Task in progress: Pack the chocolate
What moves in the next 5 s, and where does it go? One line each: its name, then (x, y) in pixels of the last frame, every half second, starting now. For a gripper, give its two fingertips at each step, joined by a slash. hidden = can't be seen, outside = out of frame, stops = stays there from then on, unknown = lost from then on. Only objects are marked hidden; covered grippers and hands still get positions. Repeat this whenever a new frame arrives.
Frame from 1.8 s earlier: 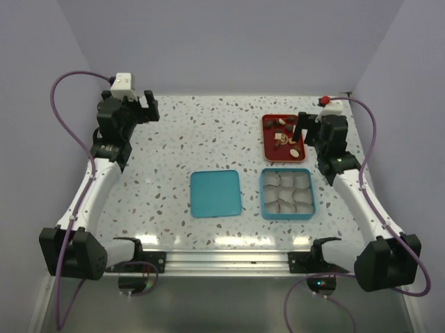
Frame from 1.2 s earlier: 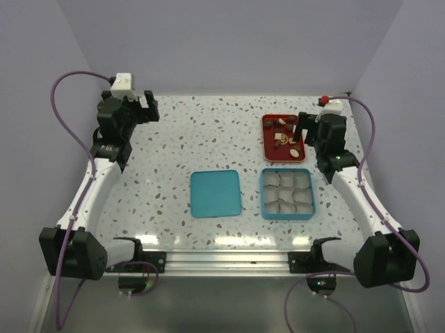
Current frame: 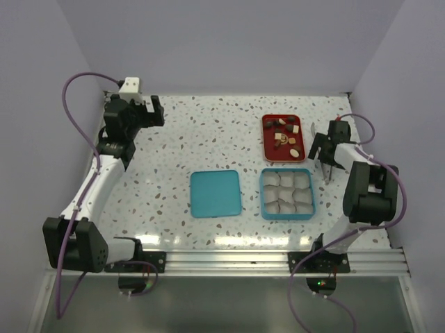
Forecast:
metal tongs: (323, 153) (322, 152) (321, 149) (326, 143) (321, 136) (312, 128) (290, 137) (285, 145) (287, 149) stops
robot's right gripper: (315, 158)/(336, 165) (317, 162)/(331, 167) (317, 160)/(329, 164) (323, 151)/(334, 155) (323, 147)/(335, 151) (314, 134)/(326, 136) (286, 144)/(298, 144) (285, 151)/(295, 151) stops

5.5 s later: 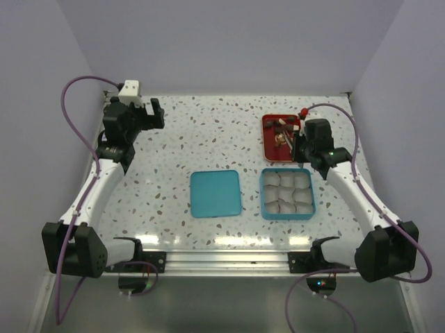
metal tongs: (292, 146) (293, 151) (289, 152) (288, 154) (288, 157) (289, 157) (293, 158) (295, 168) (295, 179) (292, 186) (291, 185)
brown square chocolate: (277, 144) (277, 144) (277, 144) (279, 145) (280, 146) (281, 144) (283, 141) (280, 151) (277, 164) (273, 172) (273, 173)
robot's right gripper: (293, 153)/(297, 153) (292, 157)/(297, 156) (287, 157)/(295, 156) (287, 160)/(296, 160) (286, 162)/(293, 163) (289, 163)/(294, 163) (296, 163)/(301, 163) (299, 175)/(304, 175) (301, 189)/(306, 189) (297, 196)/(302, 195) (296, 190)/(301, 190)

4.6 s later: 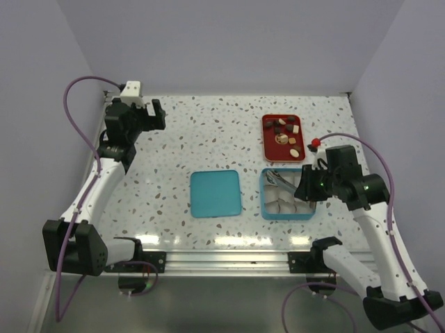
metal tongs: (291, 187) (291, 184) (293, 185) (295, 181) (294, 169) (292, 150) (291, 143) (292, 146) stops
brown square chocolate: (271, 174) (273, 173) (271, 178) (270, 182) stops
robot's right gripper: (296, 194)/(301, 194) (296, 191)/(301, 190) (296, 191)/(303, 191) (297, 191)/(303, 190) (296, 171)/(302, 171) (290, 152)/(296, 151) (295, 148)/(302, 147) (293, 152)/(301, 152) (293, 152)/(301, 152) (292, 152)/(298, 152) (292, 153)/(298, 153)

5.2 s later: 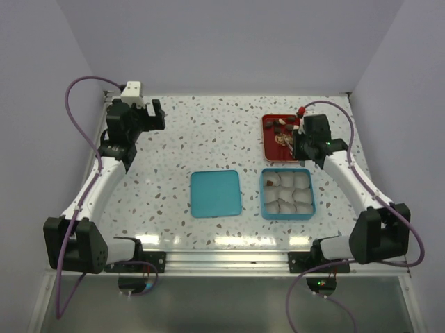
metal tongs: (293, 148) (295, 157) (298, 168) (303, 182) (303, 181) (303, 180) (303, 179) (301, 171) (292, 153) (286, 138) (285, 138)
white square chocolate: (286, 137) (284, 144) (283, 154) (286, 171) (286, 173) (286, 175) stops
robot's right gripper: (294, 154)/(300, 153) (301, 153)/(307, 153) (302, 176)/(308, 176) (307, 187)/(313, 187) (305, 188)/(311, 188) (305, 186)/(312, 187) (304, 186)/(312, 186) (302, 175)/(310, 176) (291, 152)/(297, 152) (287, 143)/(295, 143) (285, 142)/(293, 142)

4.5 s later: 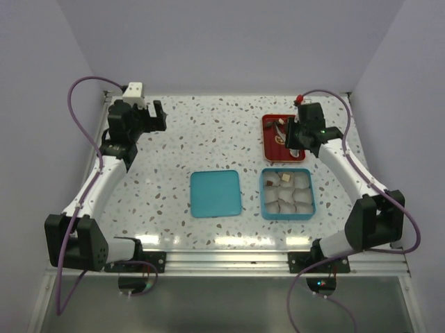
metal tongs: (286, 138) (285, 138) (285, 139) (287, 139) (293, 142) (296, 148) (299, 147) stops
dark chocolate piece: hidden hidden (281, 129) (282, 129) (288, 128) (291, 135) stops
robot's right gripper: (287, 143)/(295, 143) (285, 142)/(293, 142) (285, 145)/(291, 145) (287, 145)/(292, 145) (296, 147)/(301, 147) (296, 156)/(301, 156) (300, 154)/(308, 154) stops

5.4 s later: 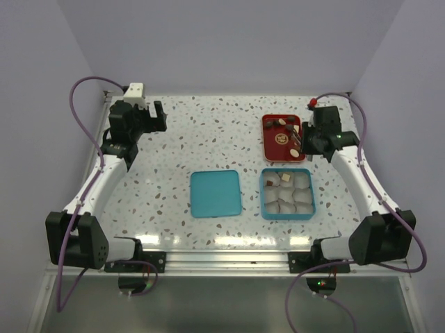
metal tongs: (301, 144) (302, 147) (303, 159) (303, 161) (303, 164) (304, 164) (307, 163) (314, 167) (314, 174) (314, 180) (314, 183)
white oval chocolate: (294, 153) (294, 153) (294, 153) (294, 153) (294, 153) (295, 153) (297, 153) (303, 156) (300, 164) (300, 171) (300, 176)
robot's right gripper: (302, 148)/(308, 148) (302, 152)/(309, 153) (303, 161)/(311, 161) (303, 163)/(311, 163) (302, 168)/(310, 168) (302, 168)/(308, 168) (308, 164)/(314, 164) (317, 169)/(324, 169) (316, 176)/(323, 176) (316, 183)/(322, 183) (316, 185)/(323, 185)

